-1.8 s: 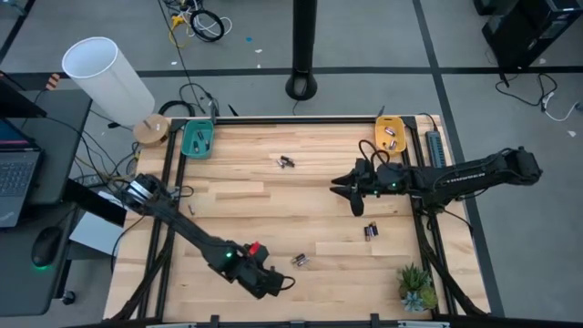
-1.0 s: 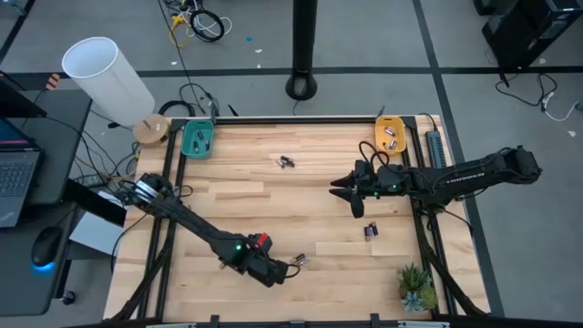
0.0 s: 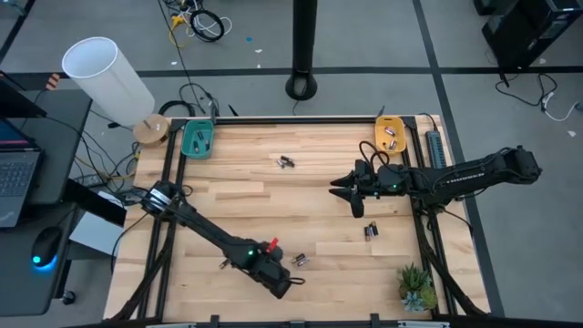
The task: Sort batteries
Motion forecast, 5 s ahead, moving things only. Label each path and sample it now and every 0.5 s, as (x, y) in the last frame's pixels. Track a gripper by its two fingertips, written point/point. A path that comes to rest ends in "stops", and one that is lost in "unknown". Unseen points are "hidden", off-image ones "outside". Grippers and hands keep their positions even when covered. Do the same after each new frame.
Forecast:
robot's left gripper: (268, 277)/(272, 280) (259, 247)/(263, 251) (260, 231)/(264, 239) (267, 234)/(269, 243) (269, 235)/(270, 244) (270, 235)/(271, 242) (267, 229)/(268, 231) (250, 199)/(251, 201) (212, 150)/(214, 151) (198, 128)/(203, 130) (203, 148)/(211, 152)
robot's right gripper: (329, 191)/(330, 184) (329, 191)/(330, 184) (329, 187)/(330, 180) (329, 186)/(330, 179) (329, 182)/(331, 175) (329, 181)/(331, 174) (329, 180)/(331, 174) (329, 180)/(331, 174) (329, 179)/(331, 173) stops

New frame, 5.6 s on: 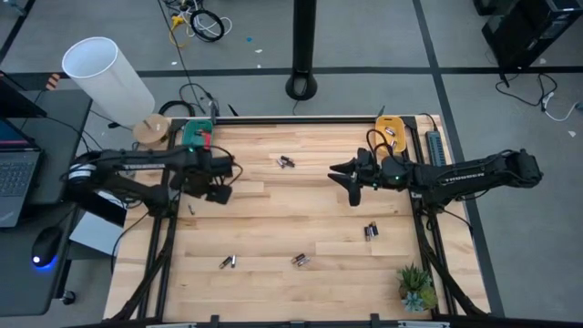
robot's left gripper: (201, 198)/(210, 201) (191, 211)/(200, 214) (203, 211)/(208, 215) (187, 208)/(191, 215) (184, 208)/(186, 215) (182, 207)/(184, 215) (190, 209)/(192, 216) (197, 206)/(198, 213) (223, 192)/(225, 199) (254, 183)/(257, 190) (284, 174)/(289, 179)
robot's right gripper: (328, 175)/(330, 168) (328, 180)/(329, 173) (328, 176)/(329, 169) (327, 179)/(329, 172) (328, 181)/(329, 174) (328, 177)/(330, 170) (328, 175)/(330, 169) (328, 177)/(330, 170) (328, 183)/(330, 176) (329, 188)/(331, 181) (332, 186)/(336, 180)

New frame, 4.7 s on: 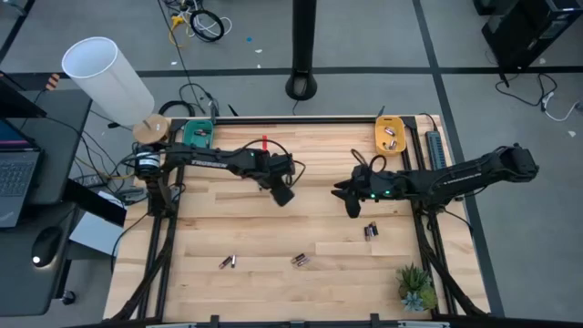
robot's left gripper: (277, 183)/(281, 188) (284, 174)/(290, 179) (292, 171)/(296, 177) (290, 174)/(295, 180) (285, 184)/(289, 191) (277, 188)/(282, 193) (288, 197)/(290, 198) (291, 175)/(294, 176) (294, 164)/(296, 165) (294, 164)/(295, 167) (275, 189)/(277, 194)
robot's right gripper: (331, 192)/(334, 185) (329, 176)/(334, 171) (308, 172)/(314, 163) (310, 177)/(315, 168) (313, 177)/(316, 171) (313, 182)/(314, 181) (313, 185)/(313, 184) (314, 174)/(315, 174) (378, 133)/(379, 133) (384, 139)/(392, 132) (337, 181)/(338, 173)

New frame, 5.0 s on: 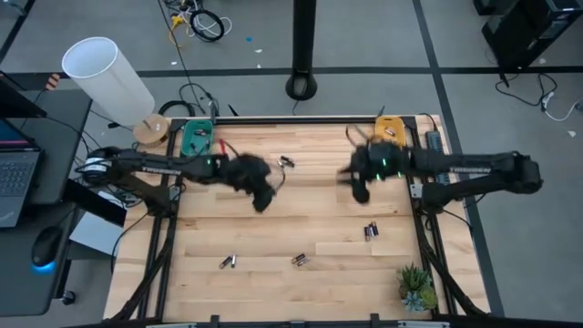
small silver battery: (233, 261) (233, 261) hidden hidden hidden (267, 272) (281, 278) (300, 285) (317, 292) (331, 298) hidden
robot's left gripper: (275, 189)/(277, 194) (242, 235)/(247, 240) (222, 259)/(228, 265) (221, 262)/(227, 269) (223, 262)/(224, 264) (230, 229)/(232, 231) (220, 175)/(222, 176) (188, 147)/(192, 148) (194, 152)/(203, 156) (213, 154)/(222, 157) (220, 159)/(229, 163)
robot's right gripper: (337, 181)/(338, 173) (345, 224)/(344, 217) (344, 222)/(342, 216) (340, 219)/(339, 213) (340, 219)/(339, 213) (332, 222)/(331, 218) (315, 246)/(309, 237) (336, 270)/(328, 263) (346, 284)/(336, 276) (342, 310)/(333, 302) (338, 304)/(332, 298)

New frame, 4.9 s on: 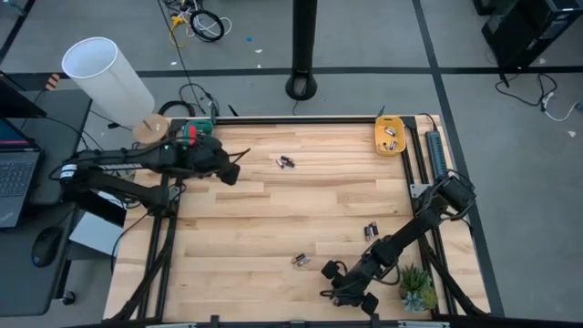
robot's left gripper: (219, 160)/(228, 164) (223, 163)/(232, 167) (243, 165)/(250, 170) (249, 175)/(257, 181) (260, 156)/(267, 161) (260, 154)/(267, 159) (251, 163)/(258, 168) (264, 170)/(271, 175) (267, 177)/(274, 183) stops
robot's right gripper: (340, 305)/(332, 299) (333, 291)/(332, 290) (324, 227)/(324, 226) (374, 172)/(375, 171) (383, 145)/(383, 144) (388, 134)/(393, 126) (354, 166)/(359, 159) (362, 216)/(368, 212) (367, 236)/(374, 231) (364, 242)/(371, 237) (360, 237)/(367, 233)

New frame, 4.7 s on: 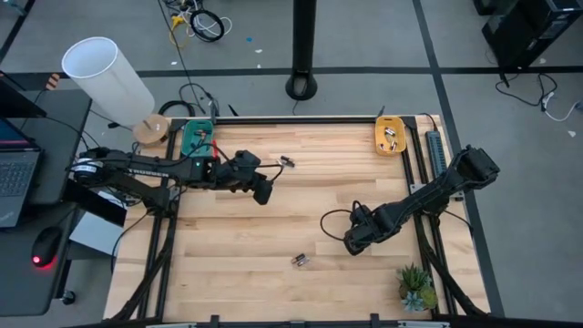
robot's left gripper: (267, 177)/(274, 183) (267, 178)/(273, 183) (267, 180)/(273, 185) (286, 184)/(290, 190) (293, 166)/(296, 173) (305, 167)/(308, 174) (307, 170)/(308, 172) (247, 146)/(249, 148) (203, 146)/(206, 147) (198, 138)/(204, 139) (233, 146)/(239, 149)
robot's right gripper: (363, 240)/(370, 235) (361, 237)/(364, 234) (347, 230)/(348, 229) (309, 198)/(309, 196) (301, 182)/(301, 181) (298, 180)/(299, 178) (297, 181)/(299, 175) (305, 185)/(308, 176) (303, 181)/(305, 175) (304, 182)/(305, 177) (308, 204)/(308, 197)

